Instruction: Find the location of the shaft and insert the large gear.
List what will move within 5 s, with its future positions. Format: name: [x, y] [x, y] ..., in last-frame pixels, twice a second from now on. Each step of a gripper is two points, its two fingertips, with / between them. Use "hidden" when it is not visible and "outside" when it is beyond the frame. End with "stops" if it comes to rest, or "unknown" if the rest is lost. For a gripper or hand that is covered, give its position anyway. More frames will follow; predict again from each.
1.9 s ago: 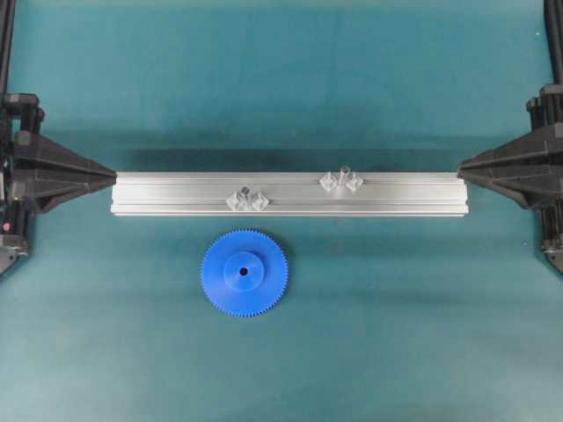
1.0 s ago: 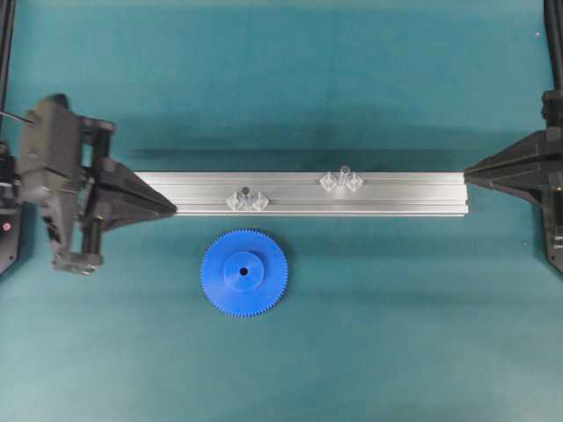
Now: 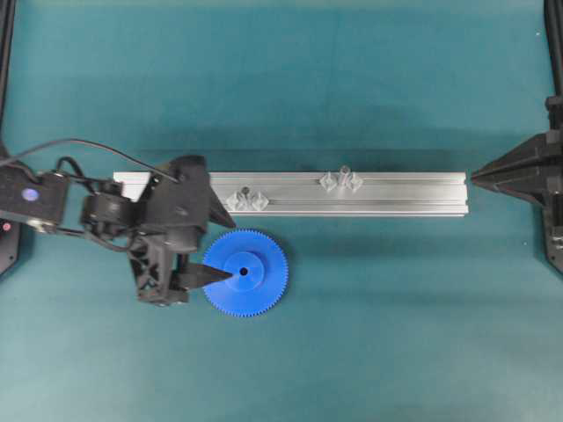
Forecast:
large blue gear: [244, 273] [244, 273] [244, 273] [244, 273] [244, 273] [243, 273] [257, 268] [290, 244] [320, 201] [340, 175] [345, 176]
left gripper: [235, 226]/[233, 275] [241, 236]/[236, 282] [247, 246]/[240, 290] [248, 252]/[244, 296] [247, 252]/[245, 296] [246, 254]/[244, 295] [258, 249]/[256, 288] [291, 222]/[289, 263] [320, 177]/[322, 220] [341, 150]/[344, 194] [346, 151]/[349, 195]
right gripper: [471, 176]/[471, 181] [473, 178]/[473, 184] [475, 181]/[475, 186] [475, 182]/[475, 186] [476, 182]/[476, 186] [478, 182]/[478, 186] [480, 182]/[480, 186] [482, 182]/[482, 186] [484, 182]/[484, 186] stops

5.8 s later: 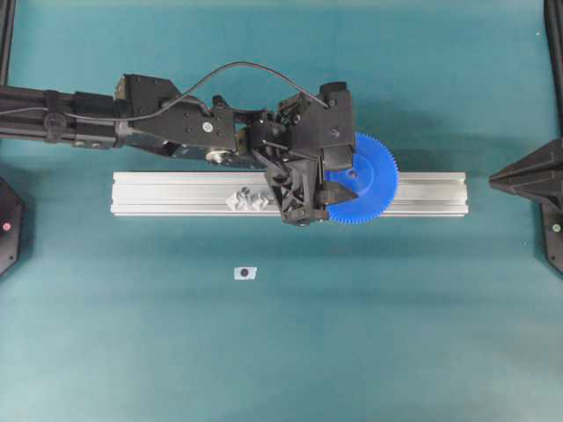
large blue gear: [352, 178] [348, 172] [345, 170] [341, 172] [341, 174] stops
left gripper: [355, 154]/[358, 195] [351, 149]/[354, 190] [347, 147]/[350, 187] [342, 148]/[345, 187] [343, 150]/[347, 188] [347, 151]/[353, 188] [348, 149]/[353, 188] [350, 143]/[356, 184] [333, 149]/[340, 195] [299, 158]/[303, 209] [263, 164]/[264, 218]

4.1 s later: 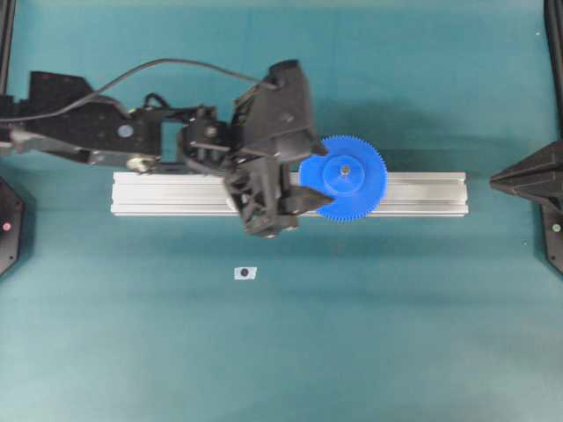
left gripper: [327, 152]/[334, 200] [292, 160]/[295, 212] [255, 163]/[256, 218] [236, 163]/[237, 218] [230, 166]/[231, 220] [227, 164]/[229, 216] [224, 161]/[227, 212] [221, 157]/[225, 207] stops

